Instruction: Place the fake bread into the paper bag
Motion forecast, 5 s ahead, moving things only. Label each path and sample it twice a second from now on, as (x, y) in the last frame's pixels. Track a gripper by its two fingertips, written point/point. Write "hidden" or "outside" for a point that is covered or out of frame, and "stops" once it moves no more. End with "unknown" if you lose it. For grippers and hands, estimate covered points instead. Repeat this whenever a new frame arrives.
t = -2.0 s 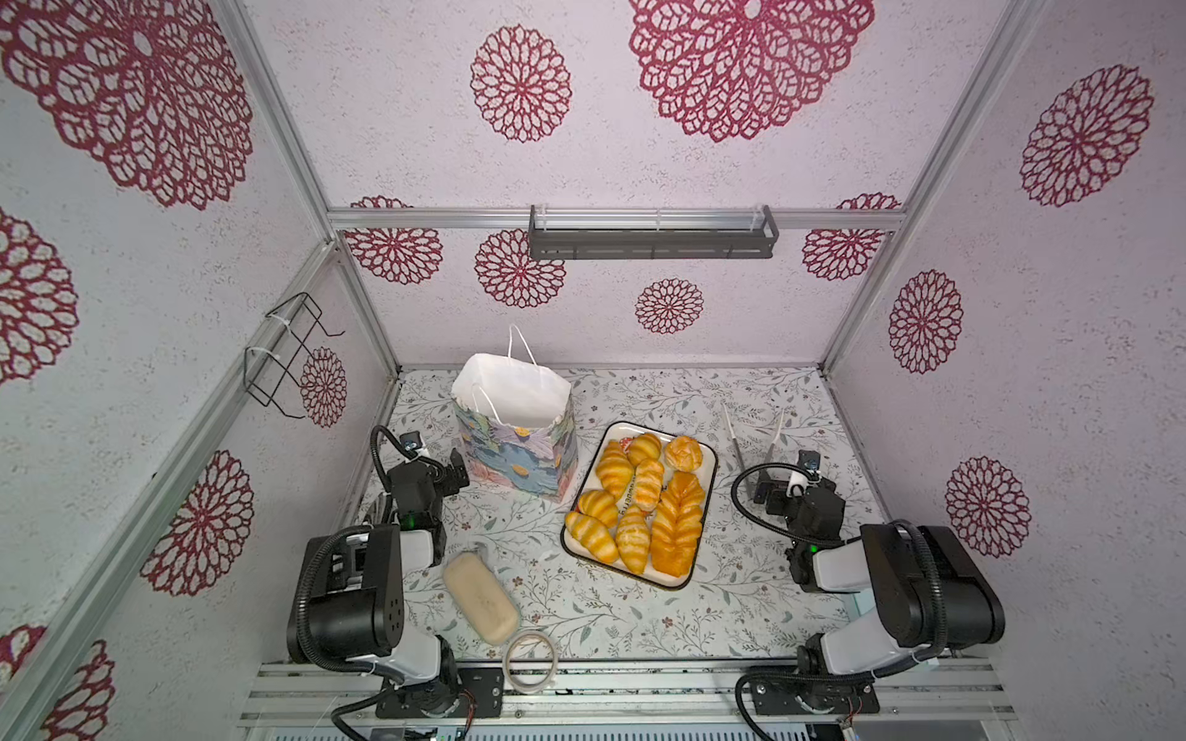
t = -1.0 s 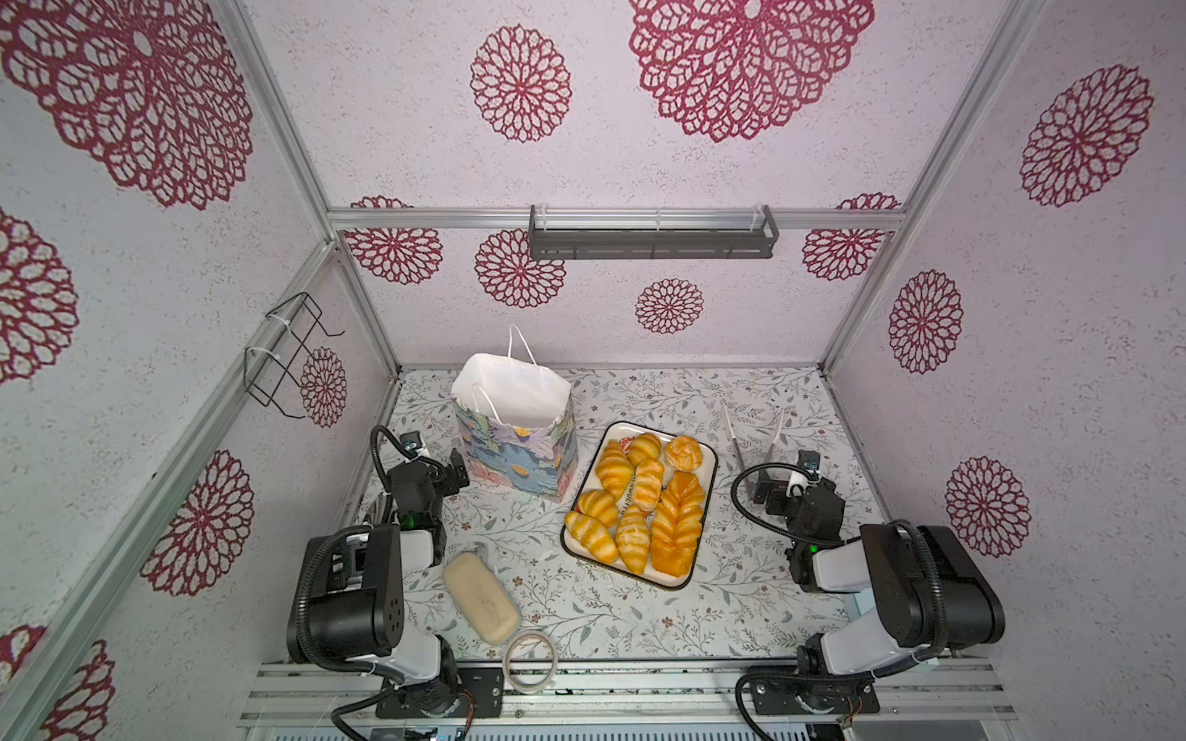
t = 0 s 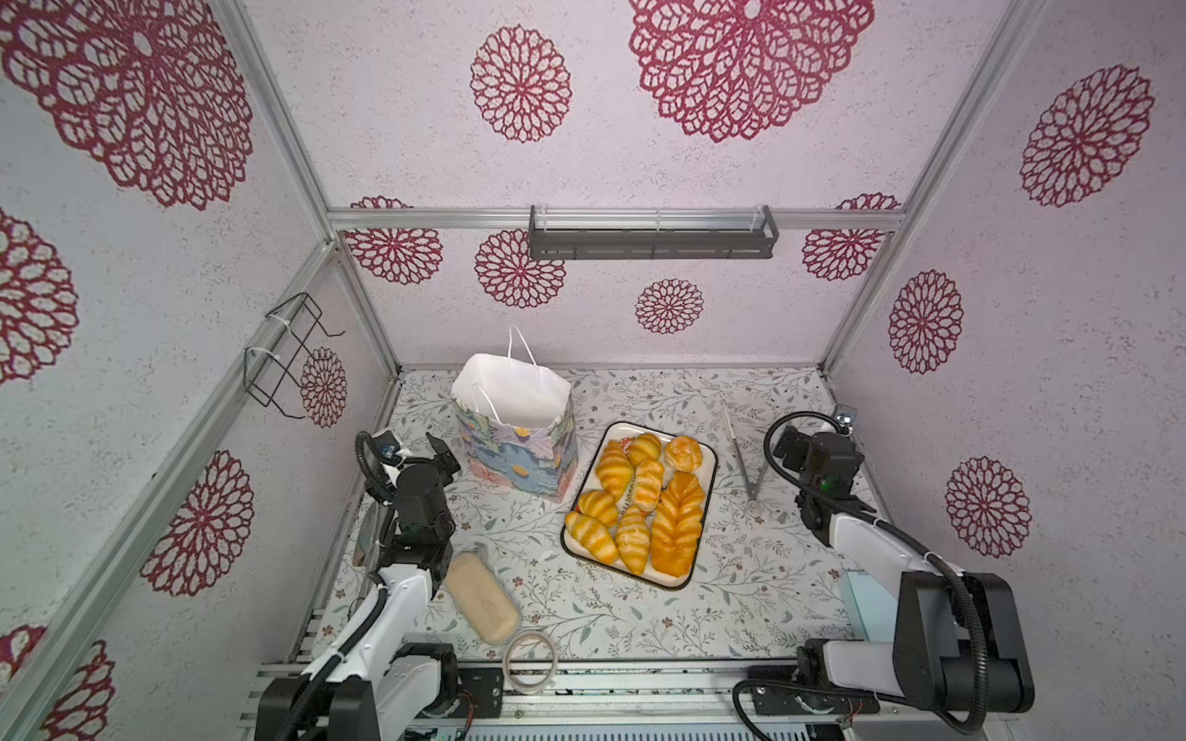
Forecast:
robot's left gripper: (381, 461)/(427, 433) (402, 432)/(448, 401) (469, 420)/(513, 393) (482, 434)/(522, 409) (482, 422)/(485, 419) (482, 416)/(482, 416) (485, 415)/(486, 415) stops
robot's right gripper: (792, 429)/(840, 447) (791, 427)/(835, 451) (768, 431)/(812, 452) (757, 435)/(801, 453) (753, 436)/(797, 454) (747, 447)/(791, 463) (733, 460)/(776, 472) (731, 460)/(773, 469) (734, 462)/(773, 470) (740, 463)/(768, 468) (749, 464)/(769, 469)

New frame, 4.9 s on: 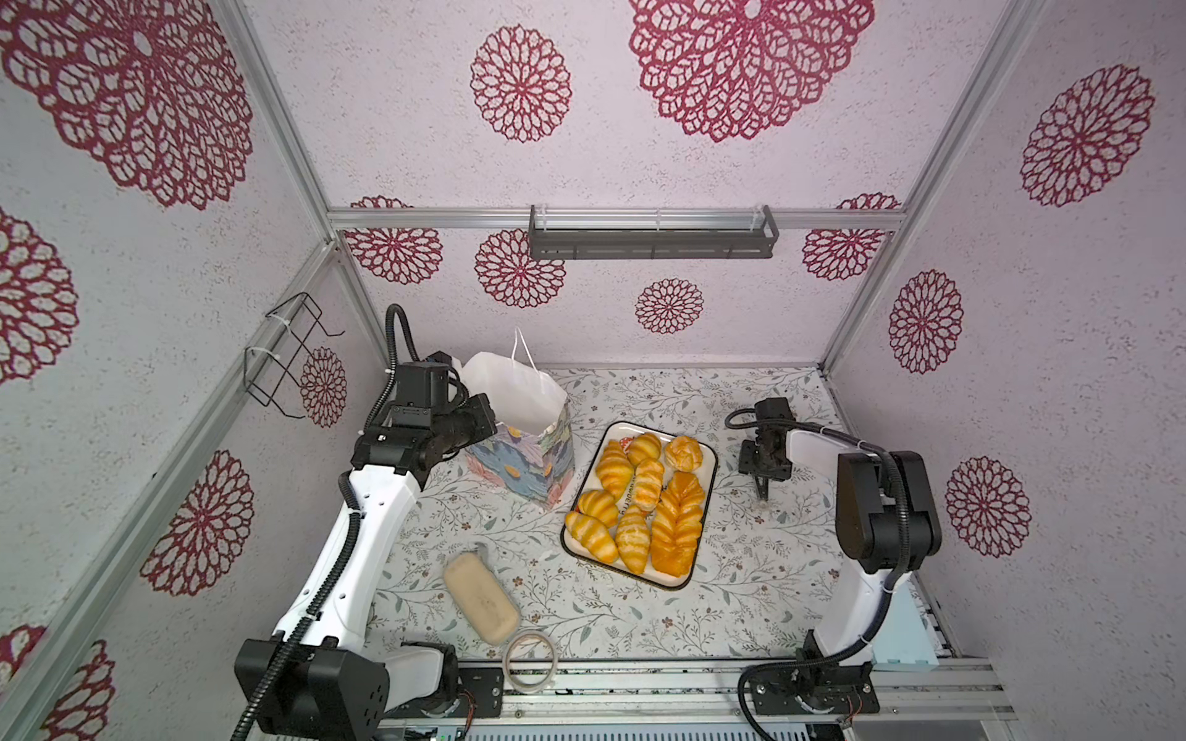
metal tongs with white tips: (760, 441) (763, 437) (746, 440) (723, 451) (713, 466) (710, 472) (710, 478) (713, 475) (715, 474) (713, 461) (701, 432)
round knotted bun: (684, 454) (684, 454) (684, 454) (684, 454) (682, 454) (682, 454) (682, 454) (683, 453) (684, 452) (681, 439) (659, 405)
robot's right gripper: (746, 466)/(767, 471) (754, 461)/(772, 465) (736, 455)/(755, 457) (713, 464)/(735, 466) (707, 481)/(729, 483) (703, 483)/(725, 486) (705, 491)/(726, 494) (709, 487)/(729, 491) (711, 485)/(721, 488) (716, 477)/(725, 480) (706, 446)/(715, 448)

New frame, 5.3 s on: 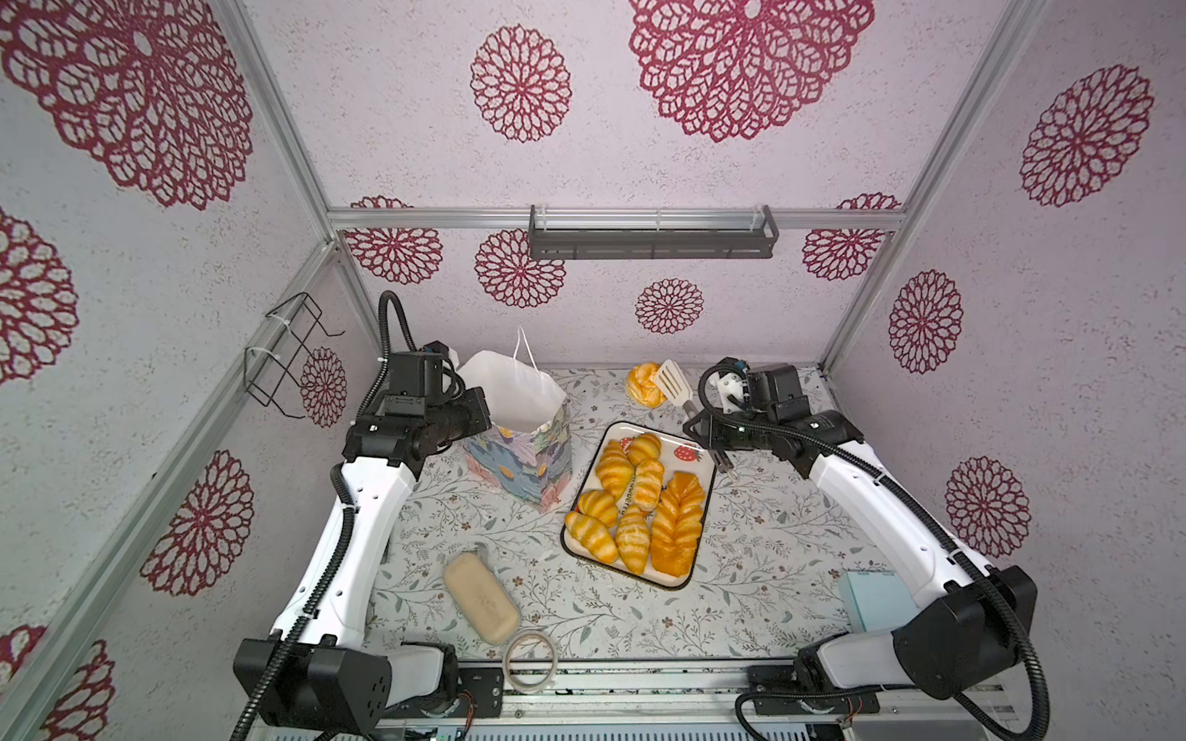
metal tongs with white tips: (693, 415) (658, 395) (608, 396) (580, 411) (581, 414) (588, 427) (604, 414) (651, 410) (687, 443) (707, 484) (717, 520)
round knotted bun: (647, 385) (602, 359) (547, 369) (519, 393) (521, 395) hidden hidden hidden hidden hidden hidden
robot's right gripper: (684, 428)/(693, 429) (650, 408)/(659, 407) (603, 416)/(612, 412) (576, 431)/(585, 427) (575, 432)/(587, 428) (579, 446)/(599, 438) (596, 439)/(615, 430) (645, 429)/(668, 422) (680, 457)/(706, 455) (703, 492)/(729, 494) (711, 537)/(738, 542)

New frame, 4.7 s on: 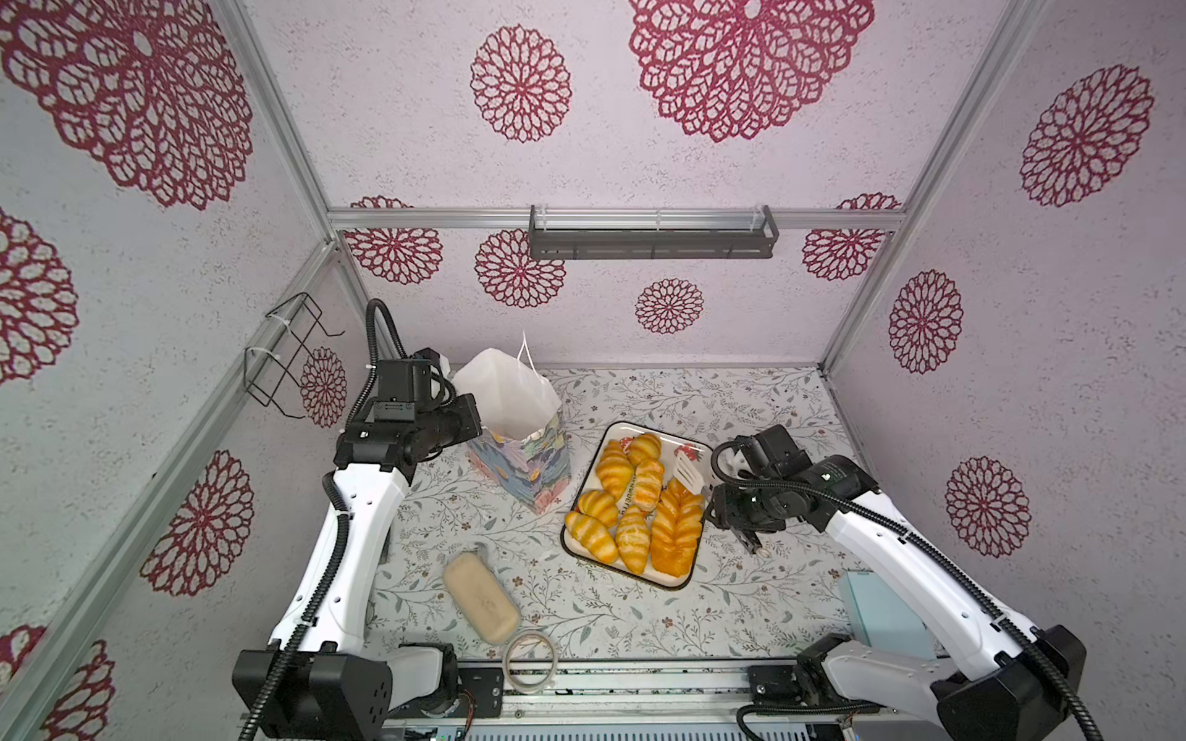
metal tongs with white tips: (713, 502) (719, 532) (713, 539) (713, 543) (712, 545) (713, 546) (716, 542) (722, 526) (715, 488) (681, 450) (648, 422)
long braided loaf: (676, 524) (676, 524) (676, 524) (676, 524) (676, 524) (676, 524) (679, 520) (683, 500) (670, 453) (629, 413) (591, 384)
robot's right gripper: (707, 515)/(734, 518) (712, 549)/(739, 554) (705, 555)/(731, 562) (705, 559)/(729, 565) (705, 562)/(728, 568) (705, 562)/(724, 567) (711, 559)/(723, 562) (718, 542)/(729, 544) (709, 502)/(718, 504) (675, 461)/(684, 461) (642, 439)/(651, 438)

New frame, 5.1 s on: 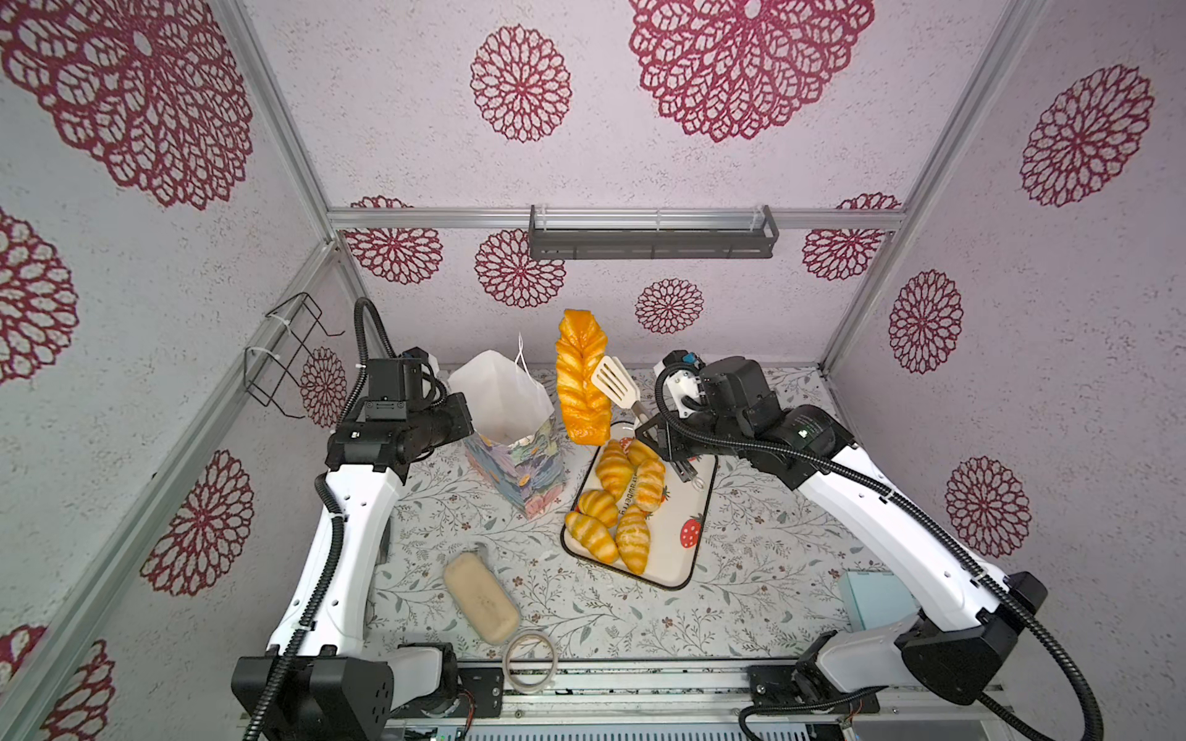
colourful paper bag: (508, 433) (506, 435) (506, 435) (506, 435) (513, 435) (528, 435) stops
metal tongs with white tips: (641, 417) (595, 398) (563, 390) (552, 393) (567, 406) (579, 415) (580, 415) (580, 406) (593, 385) (647, 400) (673, 421)
long braided loaf: (584, 378) (530, 362) (497, 362) (489, 372) (504, 385) (517, 390) (521, 393) (519, 421) stops
robot's right gripper: (636, 434)/(645, 433) (591, 418)/(600, 415) (558, 407)/(567, 402) (551, 411)/(560, 407) (566, 431)/(575, 427) (580, 431)/(589, 426) (579, 435)/(595, 428) (576, 429)/(596, 420) (588, 412)/(609, 402) (640, 409)/(663, 404) (667, 439)/(689, 439)

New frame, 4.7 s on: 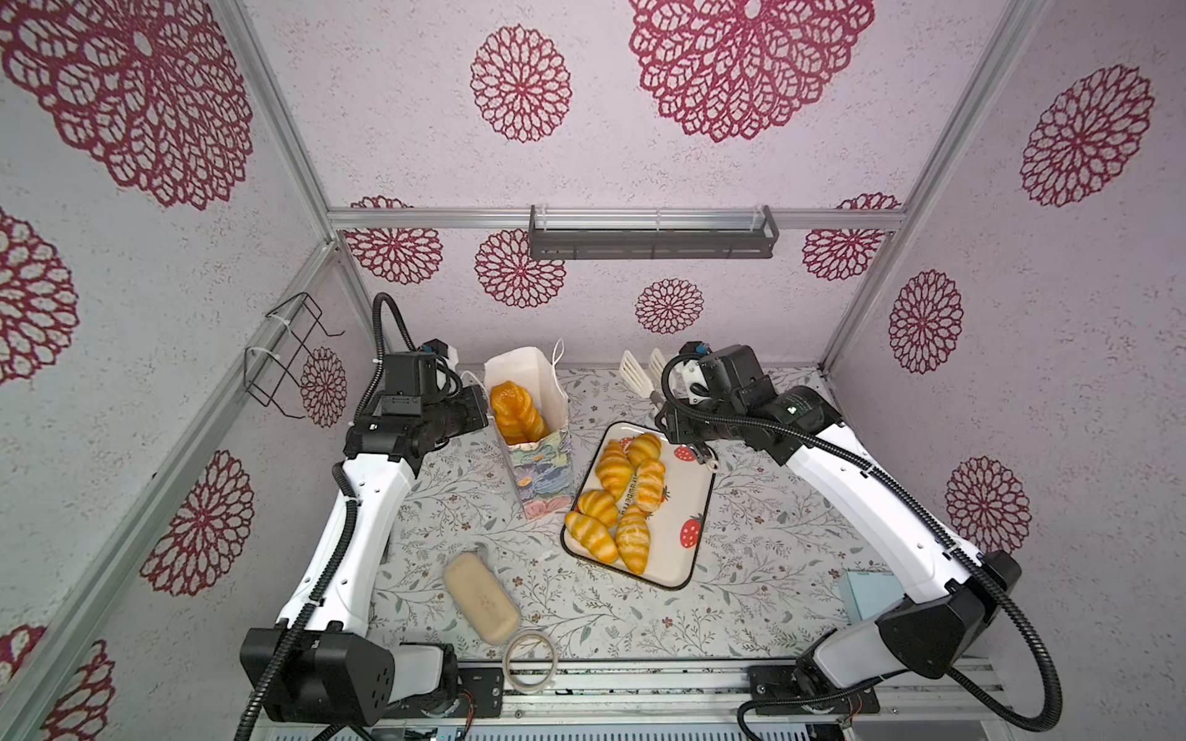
metal tongs with white tips: (669, 406) (676, 431) (680, 454) (680, 474) (667, 488) (667, 492) (664, 498) (665, 502) (667, 496) (667, 486) (660, 459)
small striped bread roll: (650, 485) (650, 485) (650, 485) (650, 485) (650, 485) (650, 485) (650, 485) (649, 487) (650, 481) (650, 468) (639, 435)
robot's right gripper: (657, 421)/(679, 418) (671, 450)/(694, 452) (672, 470)/(695, 474) (673, 491)/(697, 496) (659, 505)/(684, 509) (659, 508)/(684, 512) (657, 516)/(682, 520) (660, 518)/(679, 520) (667, 517)/(683, 519) (664, 500)/(680, 502) (656, 473)/(671, 475)

